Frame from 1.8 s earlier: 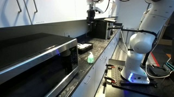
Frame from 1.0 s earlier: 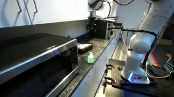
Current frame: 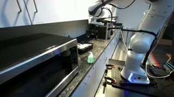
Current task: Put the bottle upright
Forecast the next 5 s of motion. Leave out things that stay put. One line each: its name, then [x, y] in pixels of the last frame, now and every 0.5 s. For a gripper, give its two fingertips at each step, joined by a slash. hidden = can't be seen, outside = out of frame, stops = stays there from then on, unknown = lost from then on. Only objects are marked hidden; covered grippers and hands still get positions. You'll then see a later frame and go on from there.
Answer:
green soap pump bottle: [91, 58] [91, 58] [91, 58] [91, 58] [91, 58] [91, 58] [91, 58] [91, 58] [90, 56] [90, 54] [91, 52]
gripper: [95, 40]/[89, 40] [96, 44]/[89, 44] [98, 47]/[91, 48] [98, 48]/[91, 48] [97, 50]/[90, 51] [97, 54]/[91, 54] [96, 54]/[90, 55] [94, 55]/[91, 55] [92, 54]/[89, 54] [92, 48]/[90, 48] [92, 46]/[90, 46]

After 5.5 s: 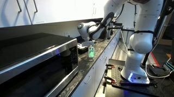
gripper: [93, 46]/[91, 46] [92, 45]/[90, 45] [91, 43]/[89, 43] [90, 43]/[88, 44] [90, 44]/[88, 44] [91, 44]/[89, 44] [91, 43]/[89, 43] [91, 43]/[89, 43] [91, 44]/[89, 44] [92, 44]/[88, 44] [93, 44]/[87, 44]

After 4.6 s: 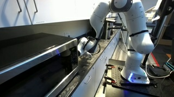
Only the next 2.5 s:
gripper: [93, 45]/[88, 44] [93, 44]/[87, 44] [91, 41]/[84, 41] [91, 37]/[84, 36] [92, 31]/[85, 30] [95, 28]/[88, 27]

